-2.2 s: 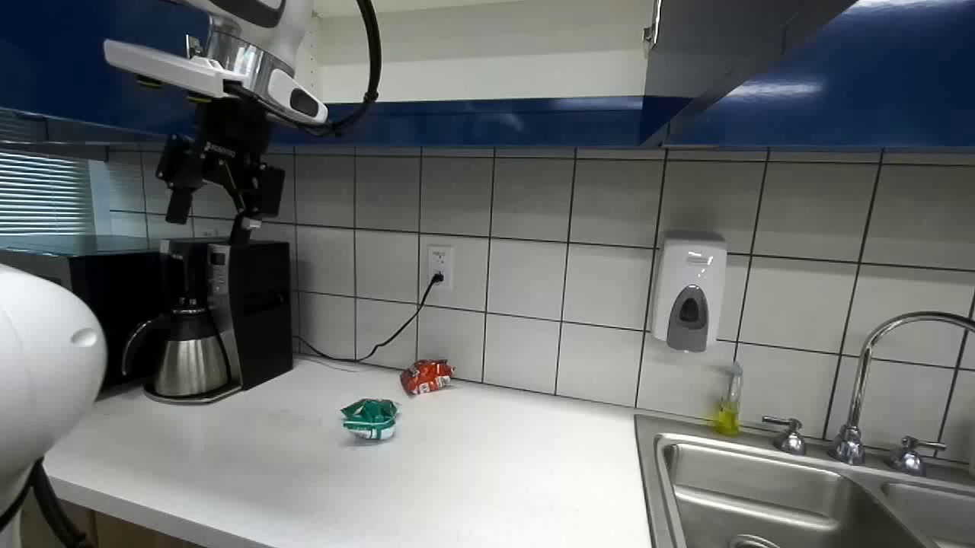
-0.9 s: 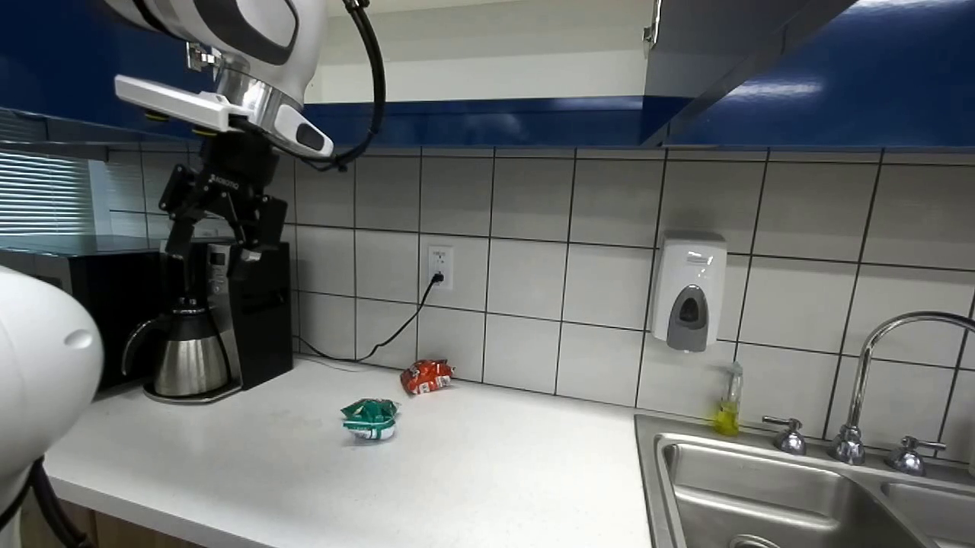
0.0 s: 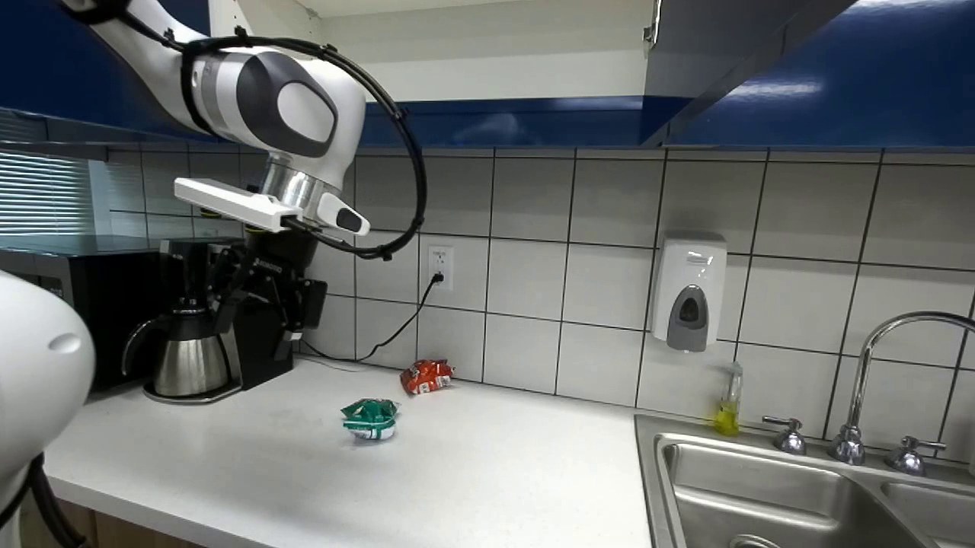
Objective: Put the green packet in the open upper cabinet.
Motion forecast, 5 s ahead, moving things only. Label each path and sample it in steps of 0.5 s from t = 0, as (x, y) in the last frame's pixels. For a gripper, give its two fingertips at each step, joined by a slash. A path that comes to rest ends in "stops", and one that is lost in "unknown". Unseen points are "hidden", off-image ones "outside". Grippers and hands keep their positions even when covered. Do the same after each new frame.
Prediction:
gripper: (279, 357)/(221, 335) (327, 385)/(271, 367) (366, 394)/(313, 380) (384, 403)/(334, 393) (395, 410)/(347, 403) (399, 407)/(353, 403) (399, 407)/(355, 404) (398, 412)/(357, 409) (389, 413)/(371, 412) (382, 412)/(382, 412) (383, 412)/(382, 412)

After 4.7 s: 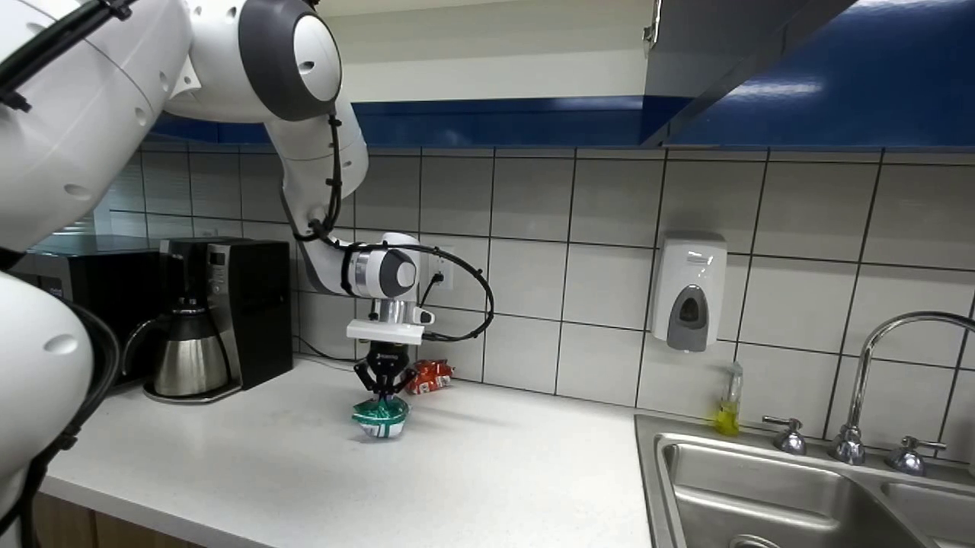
green snack packet: (381, 417) (381, 415) (379, 401) (364, 397) (323, 398) (268, 399) (220, 385) (201, 343) (206, 282) (216, 213) (207, 150)
gripper: (383, 412)/(382, 412) (383, 410)/(382, 410) (384, 394)/(383, 394) (368, 392)/(367, 392) (329, 392)/(329, 392) (273, 394)/(272, 393) (216, 382)/(215, 382) (197, 338)/(196, 338) (204, 272)/(203, 272) (215, 204)/(214, 204) (204, 140)/(203, 140)

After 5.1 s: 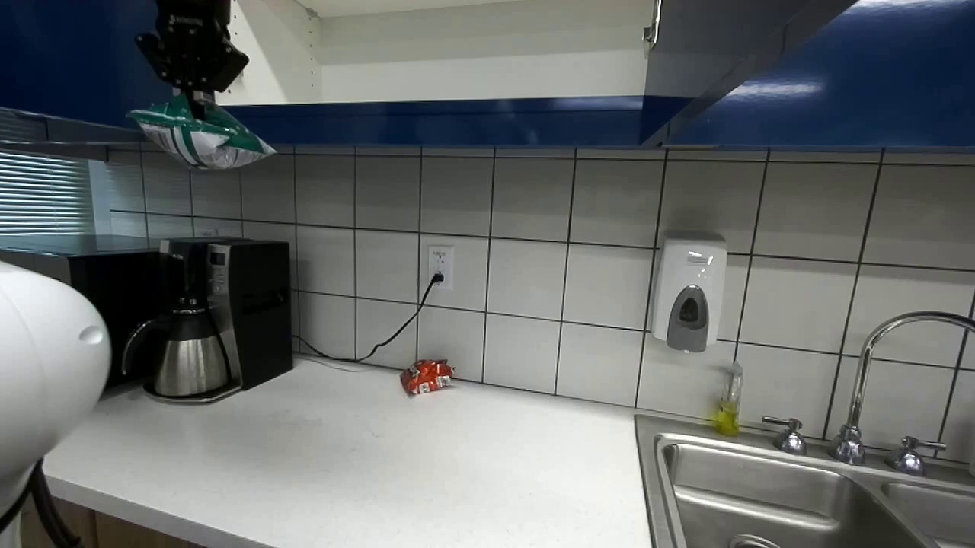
green snack packet: (201, 134) (198, 91) (236, 68) (267, 55) (302, 44) (333, 45) (361, 55) (388, 65) (405, 75) (417, 84) (425, 92)
gripper: (197, 124)/(196, 124) (191, 78)/(191, 78) (229, 56)/(229, 56) (260, 42)/(259, 42) (295, 31)/(294, 31) (330, 37)/(329, 37) (359, 49)/(358, 49) (385, 58)/(385, 58) (406, 76)/(405, 76) (417, 87)/(417, 87) (425, 92)/(415, 96)

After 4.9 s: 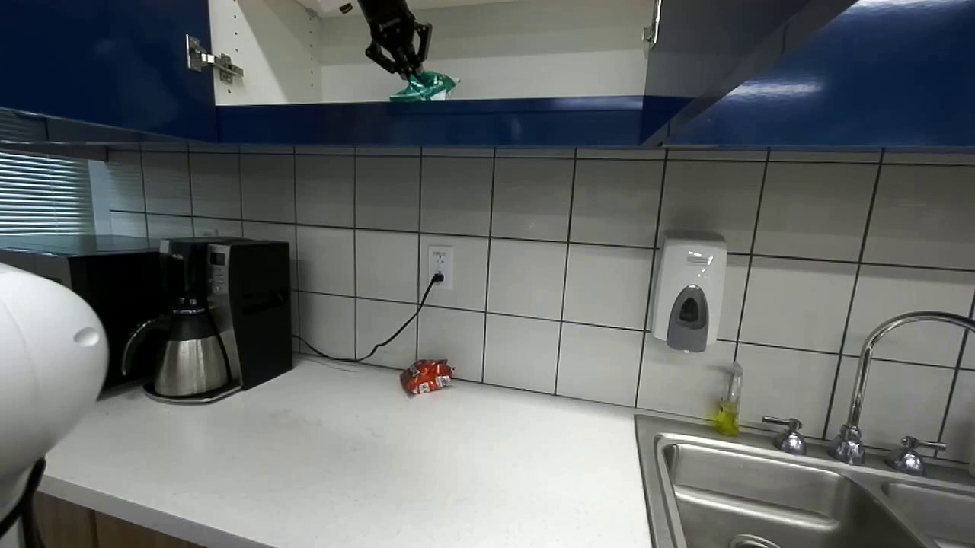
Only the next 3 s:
gripper: (422, 90)/(418, 91) (432, 89)/(405, 100) (436, 73)/(396, 90) (428, 50)/(387, 67) (392, 36)/(346, 53) (305, 45)/(252, 54) (240, 89)/(185, 89)

